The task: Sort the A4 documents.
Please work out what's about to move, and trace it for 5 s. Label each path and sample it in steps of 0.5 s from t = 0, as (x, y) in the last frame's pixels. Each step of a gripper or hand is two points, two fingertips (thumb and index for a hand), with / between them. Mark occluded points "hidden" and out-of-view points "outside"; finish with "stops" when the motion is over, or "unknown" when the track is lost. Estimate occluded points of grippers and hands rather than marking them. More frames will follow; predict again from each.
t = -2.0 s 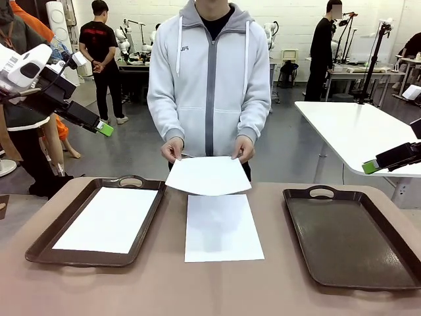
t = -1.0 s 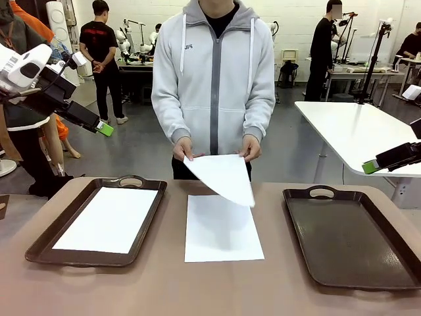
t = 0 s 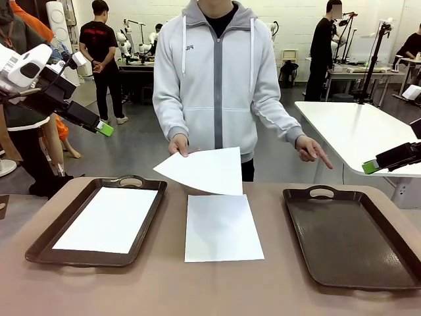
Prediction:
hand on the left: (186, 156)/(187, 159) (186, 151)/(185, 155) (188, 148)/(187, 152) (189, 147)/(189, 151) (189, 148)/(188, 152) (189, 149)/(189, 153) (191, 149)/(190, 153) stops
hand on the right: (315, 158)/(332, 169) (315, 158)/(332, 169) (310, 162)/(329, 174) (307, 167)/(327, 181) (306, 170)/(325, 183) (305, 172)/(324, 187) (304, 175)/(324, 188) (307, 174)/(328, 186) stops
robot's right gripper: (387, 167)/(366, 169) (387, 167)/(366, 169) (386, 168)/(365, 169) (351, 190)/(331, 182) (301, 184)/(289, 163) (277, 184)/(269, 161) (262, 176)/(258, 151) (245, 179)/(243, 153) (236, 177)/(235, 150) (231, 175)/(230, 154) (231, 170)/(230, 160)

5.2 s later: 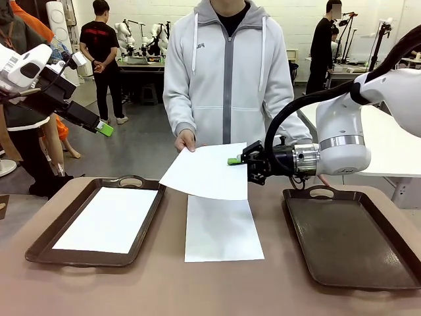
white A4 sheet: (210, 171) (211, 176) (213, 181) (216, 184) (219, 186) (221, 188) (241, 191) (273, 196) (311, 199) (332, 211) (341, 224)
hand on the left: (193, 151)/(191, 155) (192, 152)/(188, 157) (190, 156)/(187, 163) (186, 165)/(184, 171) (183, 173)/(179, 177) (180, 178)/(174, 181) stops
robot's right gripper: (230, 167)/(230, 163) (229, 166)/(229, 166) (230, 166)/(230, 166) (231, 166)/(231, 165) (231, 166)/(231, 165) (231, 166)/(231, 165) (234, 166)/(234, 166) (274, 173)/(274, 173) (317, 173)/(317, 173) (331, 190)/(331, 190) (344, 198)/(344, 198)

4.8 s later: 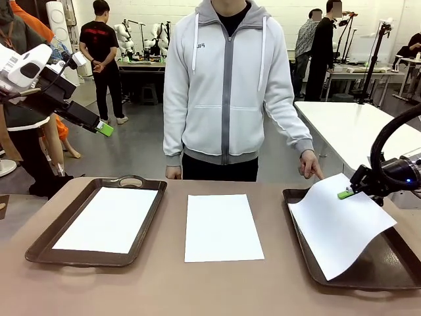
white A4 sheet: (339, 222) (344, 228) (346, 231) (346, 232) (346, 234) stops
hand on the right: (307, 177)/(328, 186) (307, 177)/(328, 186) (307, 177)/(329, 186) (307, 177)/(329, 186) (307, 177)/(329, 186) (307, 177)/(329, 186) (307, 177)/(329, 186) (301, 177)/(321, 185) (271, 175)/(281, 181) (257, 177)/(259, 179) (257, 177)/(259, 180)
robot's right gripper: (340, 198)/(339, 198) (347, 203)/(346, 203) (350, 211)/(350, 211) (352, 217)/(352, 217) (354, 221)/(354, 221) (353, 222)/(353, 222) (353, 223)/(348, 219) (364, 225)/(350, 215) (380, 220)/(356, 208) stops

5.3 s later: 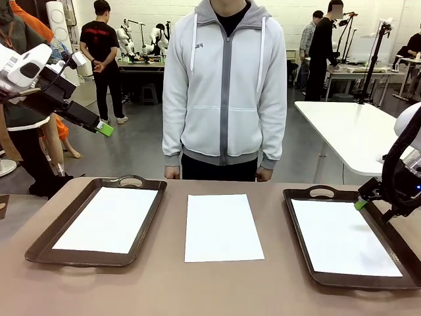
hand on the left: (178, 178)/(172, 181) (178, 178)/(173, 181) (178, 178)/(174, 180) (178, 178)/(174, 180) (178, 178)/(174, 180) (178, 178)/(174, 180) (178, 178)/(173, 180) (185, 172)/(182, 175) (189, 172)/(187, 175) (190, 182)/(187, 185) (191, 193)/(187, 195)
hand on the right: (257, 178)/(259, 181) (257, 178)/(259, 181) (257, 178)/(259, 181) (257, 178)/(259, 181) (257, 178)/(259, 181) (257, 178)/(259, 181) (257, 178)/(259, 181) (253, 174)/(256, 179) (249, 171)/(253, 177) (246, 170)/(250, 174) (242, 168)/(247, 172)
robot's right gripper: (381, 220)/(357, 208) (381, 220)/(357, 208) (377, 217)/(353, 206) (347, 168)/(332, 165) (360, 138)/(355, 138) (366, 129)/(363, 126) (365, 134)/(362, 130) stops

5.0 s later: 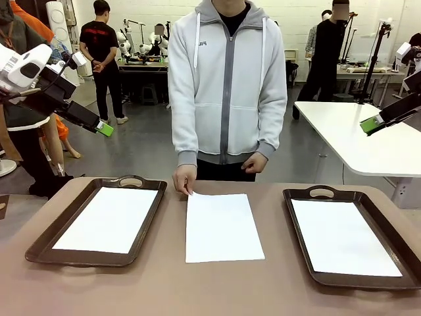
white A4 sheet: (221, 227) (213, 222) (214, 185) (214, 174) (218, 169) (216, 163) (214, 161) (214, 159) (208, 161) (235, 159) (231, 161)
hand on the left: (191, 193)/(187, 195) (187, 180)/(184, 184) (185, 149)/(185, 155) (189, 145)/(186, 148) (190, 145)/(189, 149) (195, 150)/(191, 155) (196, 151)/(191, 155) (195, 151)/(190, 155) (187, 153)/(184, 157) (199, 149)/(205, 155) (200, 148)/(201, 154)
hand on the right: (242, 168)/(247, 172) (239, 167)/(240, 173) (232, 161)/(238, 164) (234, 158)/(239, 161) (237, 156)/(242, 159) (242, 154)/(246, 158) (241, 153)/(245, 157) (240, 152)/(245, 157) (234, 147)/(239, 152) (249, 154)/(253, 158) (248, 155)/(252, 159)

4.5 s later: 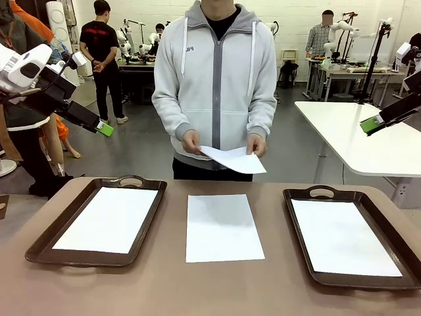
white A4 sheet: (235, 159) (231, 161) (228, 163) (220, 167) (213, 171) (209, 173) (210, 170) (211, 166) (211, 164) (212, 162) (214, 160)
hand on the left: (199, 149)/(205, 155) (200, 148)/(201, 154) (200, 148)/(197, 153) (194, 153)/(190, 157) (187, 157)/(183, 161) (184, 159)/(179, 163) (185, 157)/(181, 161) (187, 155)/(182, 159) (187, 153)/(183, 157) (188, 152)/(184, 156) (190, 151)/(185, 155)
hand on the right: (249, 154)/(253, 158) (248, 155)/(252, 159) (247, 157)/(252, 160) (266, 159)/(278, 165) (284, 162)/(304, 171) (296, 165)/(319, 175) (297, 167)/(320, 178) (299, 169)/(321, 181) (297, 172)/(319, 184) stops
robot's right gripper: (366, 133)/(362, 129) (366, 133)/(362, 129) (366, 133)/(362, 129) (366, 133)/(362, 129) (366, 133)/(362, 129) (366, 133)/(362, 129) (366, 133)/(362, 129) (361, 141)/(356, 136) (324, 157)/(318, 142) (298, 165)/(293, 145) (276, 173)/(270, 151)

